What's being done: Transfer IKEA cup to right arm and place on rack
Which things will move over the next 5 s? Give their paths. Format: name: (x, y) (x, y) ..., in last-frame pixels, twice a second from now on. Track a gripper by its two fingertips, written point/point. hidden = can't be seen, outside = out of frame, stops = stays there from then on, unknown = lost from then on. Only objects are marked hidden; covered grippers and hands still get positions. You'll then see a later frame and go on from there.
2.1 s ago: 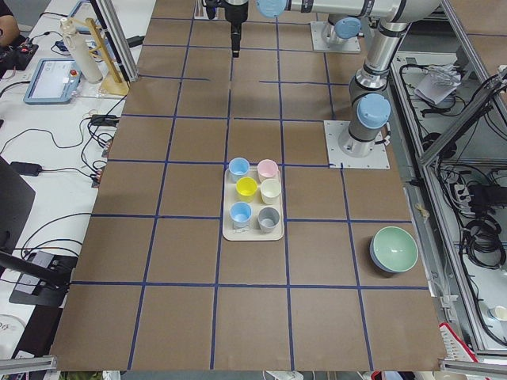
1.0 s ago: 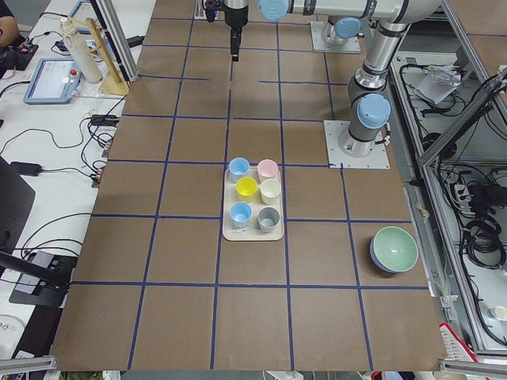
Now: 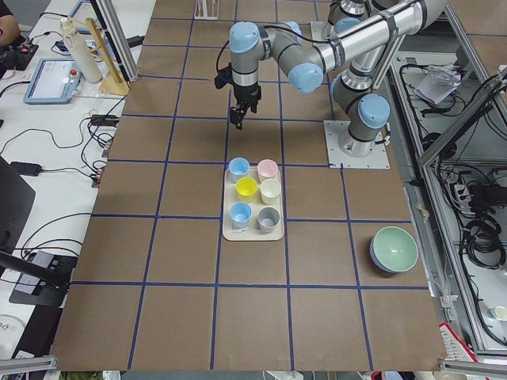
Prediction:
pink cup: (268, 171) (268, 171) (268, 171) (268, 171) (268, 171) (268, 171) (268, 171) (267, 169) (267, 160) (266, 140) (262, 124)
robot's left gripper: (240, 130)/(254, 114) (252, 163)/(266, 147) (254, 170)/(268, 154) (254, 174)/(266, 160) (255, 177)/(266, 163) (256, 180)/(267, 166) (257, 179)/(266, 169) (261, 175)/(262, 174) (261, 171)/(262, 171) (263, 150)/(263, 149) (253, 111)/(253, 110)

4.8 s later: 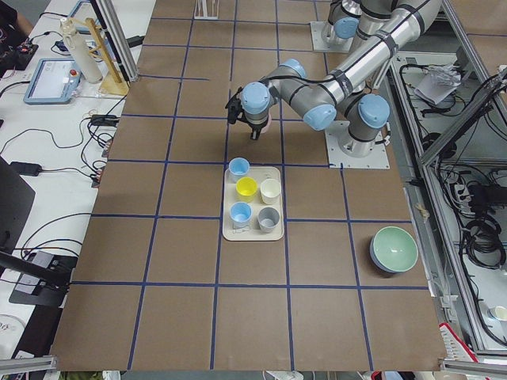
pink cup: (262, 124) hidden (241, 18) hidden hidden hidden hidden hidden hidden hidden hidden
robot's left gripper: (259, 129)/(259, 129) (247, 82)/(247, 82) (241, 35)/(241, 35) outside outside outside outside outside outside outside outside

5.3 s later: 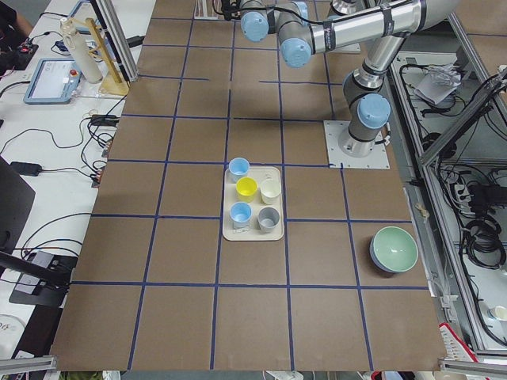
robot's left gripper: outside (240, 16)/outside (235, 38)/(235, 15) (234, 58)/(234, 41) (237, 61)/(237, 46) stops

